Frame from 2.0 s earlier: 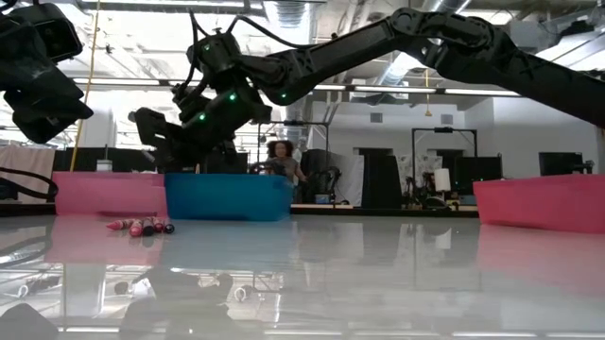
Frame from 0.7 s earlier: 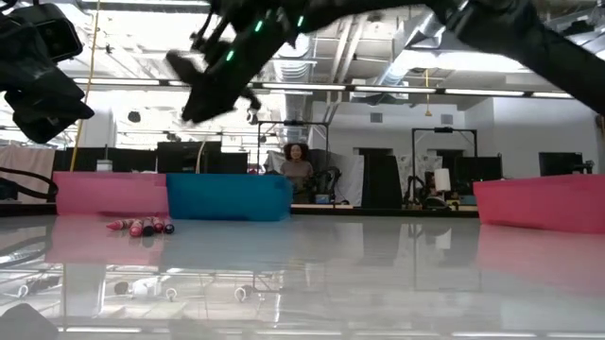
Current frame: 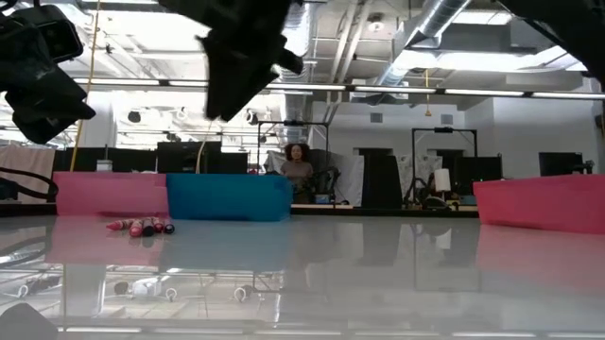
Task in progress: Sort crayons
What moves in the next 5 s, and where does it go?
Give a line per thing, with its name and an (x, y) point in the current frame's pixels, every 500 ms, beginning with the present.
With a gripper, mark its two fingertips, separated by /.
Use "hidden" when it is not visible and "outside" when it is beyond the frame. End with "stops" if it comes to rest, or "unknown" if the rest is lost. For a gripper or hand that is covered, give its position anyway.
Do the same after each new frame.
pink crayon: (121, 225) (121, 225) (121, 225) (120, 225) (120, 225) (119, 225) (114, 224) (106, 223) stops
dark violet crayon: (167, 227) (167, 227) (167, 227) (166, 227) (176, 227) (186, 227) (192, 227) (192, 206) (195, 158) (208, 133) hidden
robot's right gripper: (218, 115)/(228, 116) (170, 209)/(185, 205) (182, 214)/(196, 210) (181, 212)/(196, 209) (173, 207)/(189, 205) (177, 233)/(192, 231) (184, 234)/(186, 234) (187, 212)/(187, 212) (195, 149)/(195, 149) (202, 121)/(203, 121) (232, 156)/(232, 156)

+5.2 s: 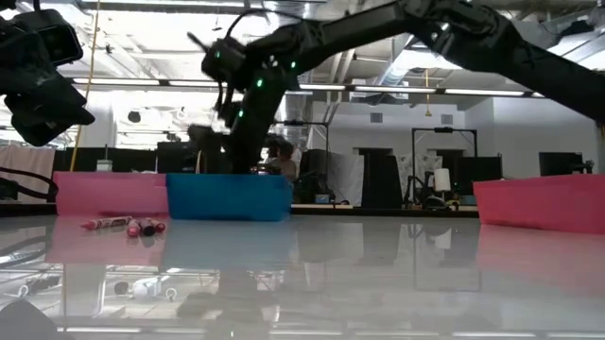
pink crayon: (132, 229) (132, 229) (132, 229) (132, 229) (132, 229) (132, 229) (132, 229) (132, 229) (132, 229) (131, 229) (58, 231)
purple crayon: (147, 228) (147, 228) (147, 228) (147, 228) (147, 228) (147, 228) (147, 228) (147, 228) (161, 228) (166, 228) (145, 228)
red crayon: (155, 226) (155, 226) (155, 226) (155, 226) (155, 226) (155, 226) (155, 226) (155, 226) (160, 225) (161, 225) (174, 224)
robot's right gripper: (229, 178)/(230, 178) (238, 200)/(239, 200) (237, 201)/(238, 201) (237, 201)/(242, 201) (228, 156)/(238, 159) (206, 74)/(217, 85) (152, 111)/(173, 115) (152, 191)/(173, 189) (146, 212)/(167, 210) (148, 227)/(169, 225) (157, 228)/(158, 228)

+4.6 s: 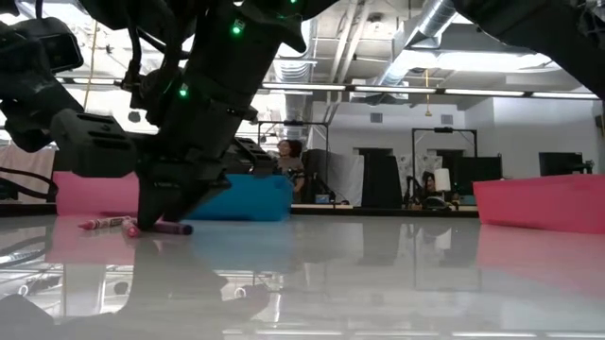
pink crayon: (130, 229) (40, 231) hidden hidden hidden hidden hidden hidden hidden hidden hidden
purple crayon: (166, 228) (140, 229) (152, 229) stops
red crayon: (161, 225) (178, 224) (207, 221) (230, 219) (240, 219) stops
robot's left gripper: (86, 128)/(80, 115) (86, 128)/(80, 115) (85, 128)/(79, 115) outside outside outside outside outside outside outside outside
robot's right gripper: (150, 228)/(167, 226) (157, 225)/(157, 225) (150, 204)/(150, 204) (147, 88)/(147, 88) outside outside outside outside outside outside outside

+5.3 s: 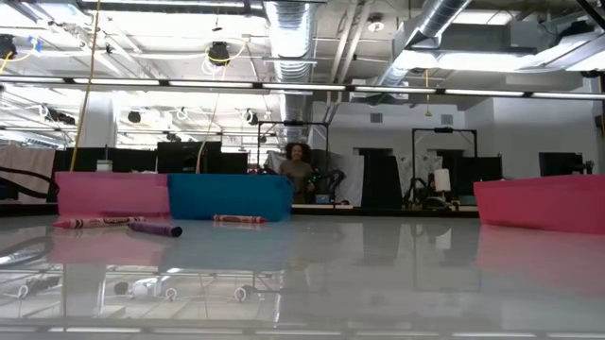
pink crayon: hidden hidden (247, 230) (238, 228) (243, 228) (246, 229) (247, 230) (248, 230) (311, 199) (373, 169) hidden
purple crayon: (154, 229) (181, 227) (209, 224) (234, 221) (247, 220) (251, 220) stops
robot's left gripper: outside (85, 214)/(85, 214) (71, 158)/(71, 158) outside outside outside outside outside outside outside outside
robot's right gripper: outside outside (318, 54)/(318, 54) (273, 143)/(273, 142) (228, 186)/(229, 181) (251, 214)/(246, 206) (279, 245)/(272, 235) (277, 246)/(277, 245) (289, 211)/(289, 211) (443, 144)/(443, 144) outside

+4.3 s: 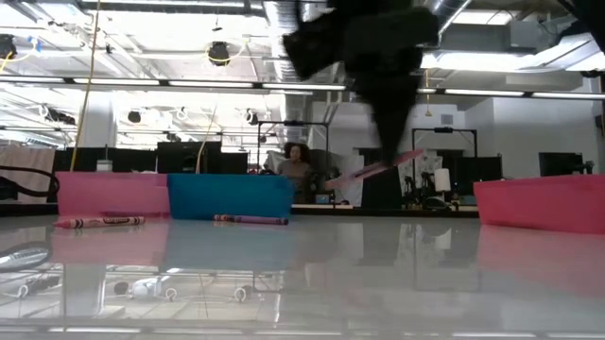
robot's right gripper: (392, 164)/(392, 164) (538, 123)/(537, 123) outside outside outside outside outside (384, 67)/(391, 71) (291, 103)/(298, 104) (281, 190)/(286, 187) (273, 208)/(278, 205)

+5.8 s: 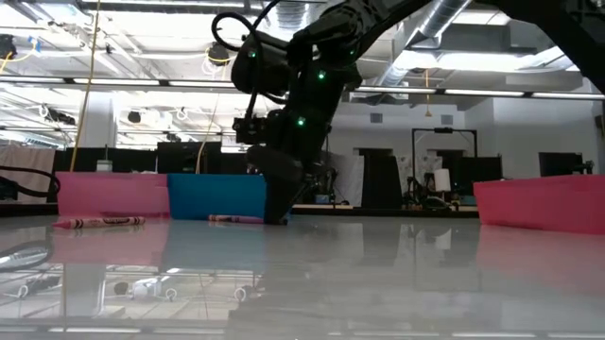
purple crayon: (252, 220) (256, 221) (230, 190) (223, 170) (240, 171) hidden hidden hidden hidden hidden hidden
robot's right gripper: (271, 232)/(275, 229) (283, 234)/(284, 234) (259, 209)/(259, 209) (226, 139)/(227, 139) (243, 142)/(244, 142) (251, 188)/(252, 188) (250, 198)/(258, 198) (252, 93)/(261, 95) (381, 10)/(385, 13) (361, 129)/(368, 128) (273, 163)/(283, 165)

